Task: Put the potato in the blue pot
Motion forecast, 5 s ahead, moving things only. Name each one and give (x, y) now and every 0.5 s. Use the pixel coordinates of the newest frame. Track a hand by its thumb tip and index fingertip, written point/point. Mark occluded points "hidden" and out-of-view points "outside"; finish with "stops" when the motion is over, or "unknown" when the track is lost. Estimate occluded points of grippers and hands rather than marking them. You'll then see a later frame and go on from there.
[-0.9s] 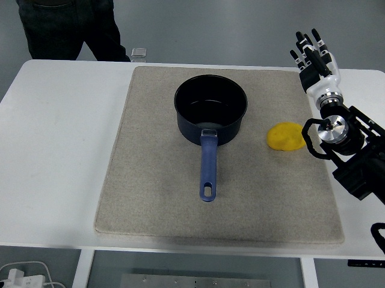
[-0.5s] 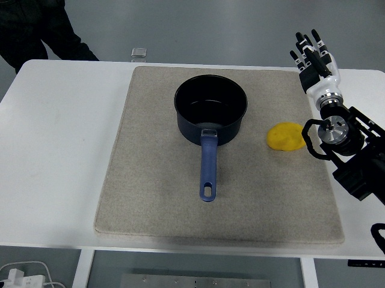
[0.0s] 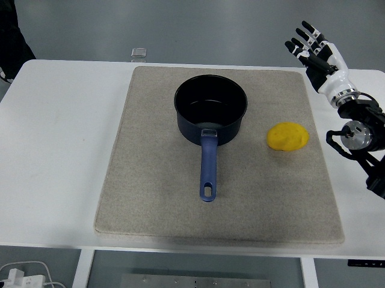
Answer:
yellow potato: (288, 137) (288, 137) (288, 137) (288, 137) (288, 137) (288, 137) (288, 137) (286, 139) (282, 142) (287, 133) (290, 85)
five-fingered robot hand: (286, 43)/(303, 22) (298, 83)/(306, 48) (307, 130)/(303, 89) (289, 142)/(286, 101) (286, 146)/(283, 106) (281, 149)/(280, 109) (281, 145)/(279, 113) (281, 144)/(278, 125) (273, 149)/(271, 133) (278, 139)/(276, 123) (281, 91)/(280, 74)

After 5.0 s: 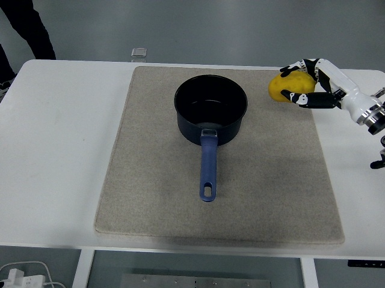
yellow potato: (292, 86) (256, 70) (224, 73) (205, 82) (203, 91) (204, 96) (205, 96) (207, 98) (205, 115) (206, 120) (206, 121)
five-fingered robot hand: (282, 92)/(282, 75) (246, 75)/(244, 59) (214, 78)/(212, 62) (196, 87)/(194, 71) (194, 96)/(192, 81) (194, 101)/(193, 86) (195, 100)/(195, 85) (197, 102)/(197, 69) (199, 97)/(201, 55) (226, 64)/(240, 30) (255, 45)/(271, 33)

